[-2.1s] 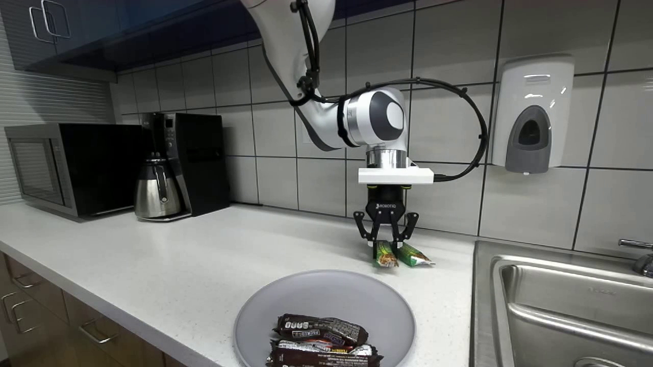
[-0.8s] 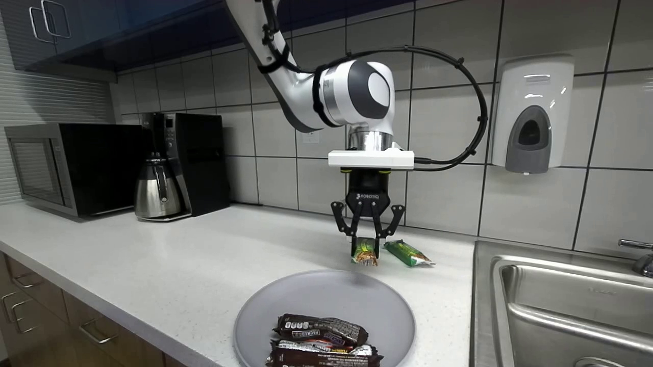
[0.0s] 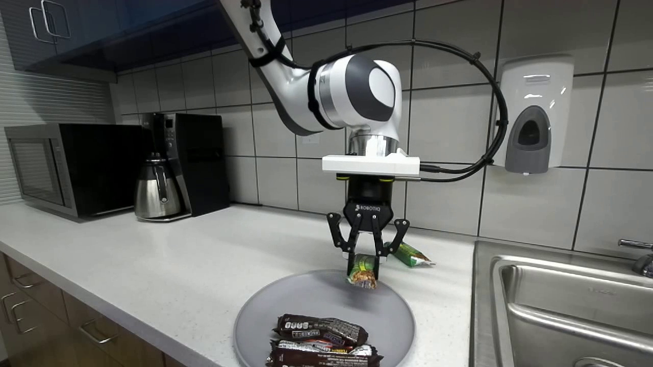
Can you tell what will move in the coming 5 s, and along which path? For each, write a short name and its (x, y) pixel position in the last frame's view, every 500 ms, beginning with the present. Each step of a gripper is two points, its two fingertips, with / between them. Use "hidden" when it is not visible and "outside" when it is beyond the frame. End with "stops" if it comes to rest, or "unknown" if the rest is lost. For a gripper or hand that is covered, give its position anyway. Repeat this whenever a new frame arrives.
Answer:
green granola bar: (363, 271) (364, 279) (364, 283) (365, 289) (366, 297) stops
gripper: (375, 280)/(352, 277) (376, 288)/(353, 285) (376, 292)/(352, 288) (384, 295)/(350, 289) (397, 288)/(343, 279) (407, 273)/(354, 267) (418, 258)/(367, 256) (425, 251)/(378, 252) (425, 244)/(382, 247) (427, 244)/(386, 247) (428, 247)/(388, 250)

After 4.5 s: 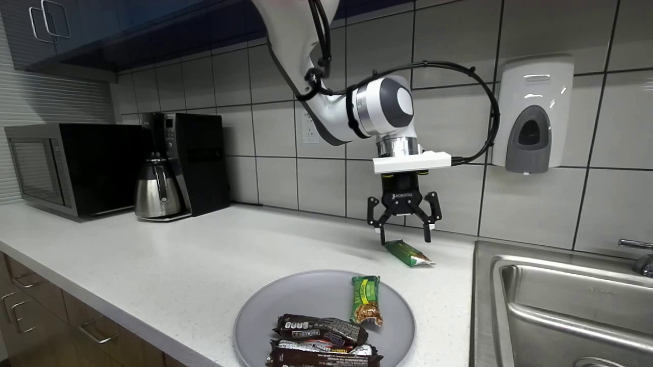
gripper: (427, 244)/(386, 247) (427, 247)/(388, 250) (423, 251)/(384, 253) (420, 252)/(383, 254) (421, 253)/(385, 255) (422, 254)/(386, 255) (423, 255)/(387, 257) (420, 258)/(391, 259) (415, 259)/(399, 260) (414, 257)/(398, 258) (411, 250)/(396, 251)

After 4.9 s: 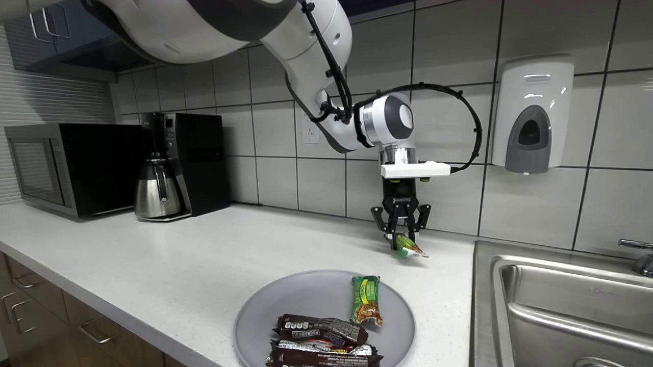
green granola bar: (408, 246) (395, 246) (383, 246) (357, 253) (332, 261) (311, 269) (309, 277) (310, 287) (311, 293) stops
gripper: (412, 251)/(396, 252) (404, 248)/(387, 249) (388, 251)/(370, 251) (366, 254)/(347, 254) (339, 261)/(318, 262) (323, 273)/(300, 273) (322, 281)/(299, 280) (323, 290)/(300, 290) (328, 293)/(298, 292) (342, 279)/(294, 278) (343, 265)/(295, 265)

